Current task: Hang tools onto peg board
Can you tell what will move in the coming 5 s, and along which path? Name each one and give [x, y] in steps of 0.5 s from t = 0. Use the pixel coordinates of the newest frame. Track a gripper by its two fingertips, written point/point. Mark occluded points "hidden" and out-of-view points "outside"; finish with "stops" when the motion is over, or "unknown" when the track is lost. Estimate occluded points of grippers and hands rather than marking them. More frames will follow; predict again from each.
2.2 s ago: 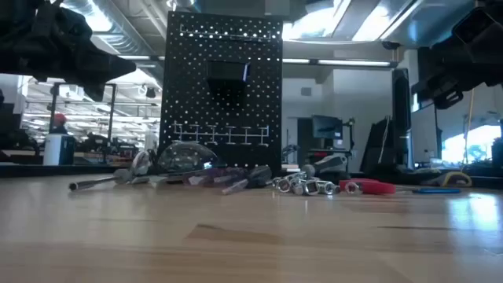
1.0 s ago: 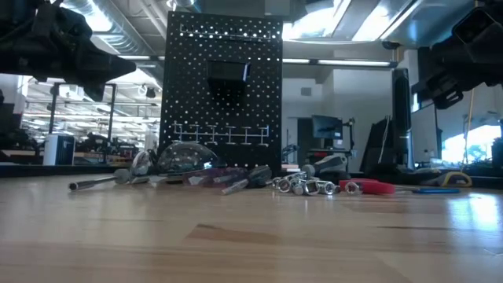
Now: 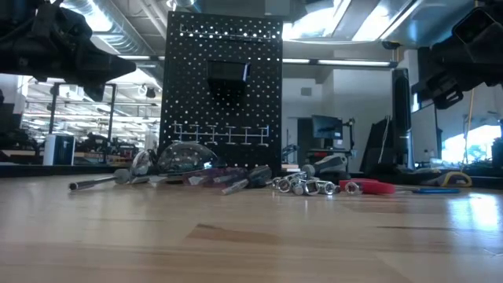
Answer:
wide chrome socket: [288, 185] [288, 185] [288, 185] [288, 185] [288, 185] [288, 185] [288, 185] [288, 185] [288, 185] [288, 185] [276, 185]
robot's left gripper: [134, 68]/[134, 68] [134, 68]/[134, 68] [134, 68]/[134, 68] [135, 54]/[135, 54] [135, 49]/[135, 49] [138, 46]/[138, 45] [141, 53]/[141, 53] [141, 51]/[141, 51] [141, 48]/[141, 48] [142, 50]/[142, 50] [142, 53]/[142, 53]
robot's right gripper: [440, 59]/[439, 60] [440, 59]/[439, 60] [429, 55]/[428, 56] [392, 71]/[392, 71] [369, 76]/[369, 76] [348, 42]/[348, 43] [326, 82]/[326, 82] [320, 122]/[325, 128] [318, 159]/[327, 163] [309, 170]/[318, 172] [320, 187]/[329, 186]

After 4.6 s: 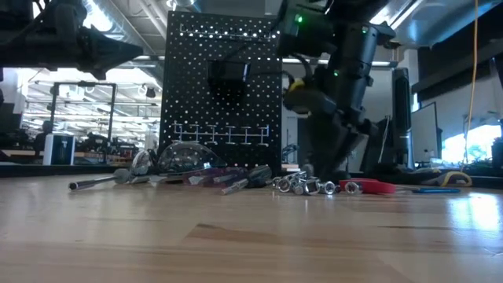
wide chrome socket: [288, 185] [273, 185] [262, 185] [253, 185] stops
small chrome socket: [334, 189] [334, 188] [333, 187] [333, 186] [334, 186] [336, 186] [335, 186] [296, 122] [258, 63] [237, 44] [234, 56]
robot's right gripper: [321, 176]/[330, 176] [320, 187]/[329, 186] [321, 184]/[323, 184] [323, 182]/[323, 182] [325, 187]/[331, 185] [329, 194]/[331, 193] [324, 185]/[326, 184] [299, 132]/[301, 132] [252, 59]/[254, 58] [232, 46]/[234, 46] [231, 60]/[234, 61]

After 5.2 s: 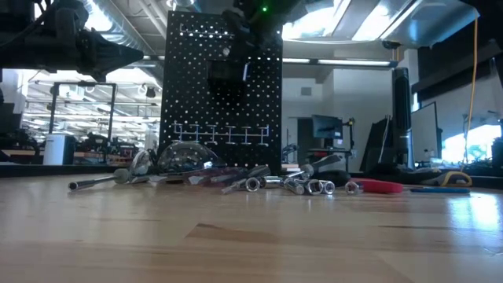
deep chrome socket: [353, 188] [353, 188] [353, 188] [353, 188] [353, 188] [353, 188] [351, 188] [344, 178] [312, 125] [254, 57] [241, 42]
robot's right gripper: [230, 59]/[234, 60] [241, 40]/[247, 43] [270, 34]/[273, 39] [332, 107]/[324, 106] [367, 164]/[352, 161] [365, 186]/[350, 180] [360, 196]/[346, 190] [348, 193]/[343, 190] [308, 121]/[304, 120] [249, 52]/[248, 52] [228, 26]/[230, 26]

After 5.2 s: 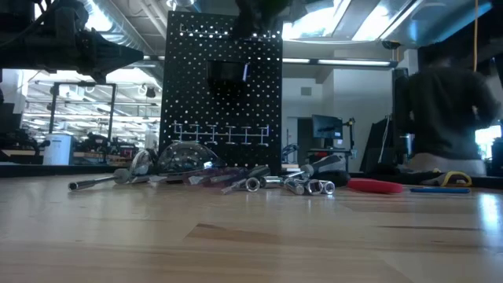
slim chrome socket: [295, 187] [295, 187] [295, 187] [295, 187] [295, 187] [295, 187] [295, 187] [285, 186] [270, 187] stops
deep chrome socket: [237, 36] [230, 57] hidden hidden hidden hidden hidden hidden hidden hidden hidden
long chrome socket: [278, 182] [278, 182] [278, 182] [278, 182] [278, 182] [278, 182] [278, 182] [284, 182] [300, 182] [300, 175] [293, 150]
robot's right gripper: [230, 39]/[233, 39] [225, 52]/[231, 53] [238, 34]/[244, 34] [283, 47]/[282, 49] [307, 112]/[305, 110] [303, 143]/[306, 143] [306, 171]/[311, 171] [304, 187]/[309, 185] [304, 191]/[308, 188] [304, 188]/[305, 187] [297, 152]/[298, 151]

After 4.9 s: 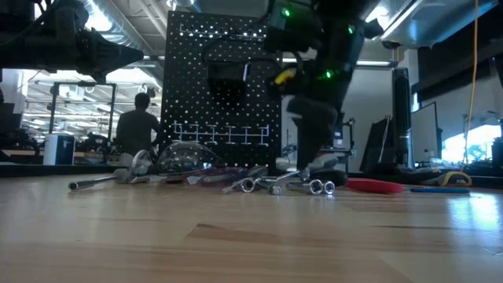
long chrome socket: [299, 165] [269, 89] [247, 41] hidden hidden hidden hidden hidden hidden hidden hidden
robot's right gripper: [302, 164]/[303, 163] [270, 90]/[271, 90] [247, 45]/[249, 46] [236, 43]/[238, 44] [231, 57]/[236, 59] [243, 34]/[248, 37] [281, 76]/[281, 77] [293, 119]/[294, 118] [310, 148]/[312, 147] [319, 171]/[324, 172] [326, 187]/[332, 186]

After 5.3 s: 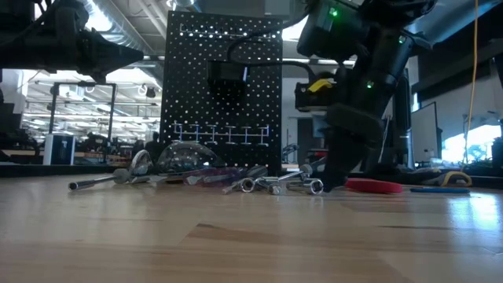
medium chrome socket: [321, 187] [310, 184] [301, 182] hidden hidden [301, 182] stops
robot's right gripper: [326, 189]/[327, 186] [306, 160]/[304, 156] [298, 176]/[296, 174] [305, 186]/[303, 182] [302, 183]/[301, 182] [300, 175]/[300, 174] [306, 177]/[305, 175] [310, 174]/[310, 173] [308, 196]/[308, 193] [307, 195]/[307, 193] [297, 148]/[297, 148]

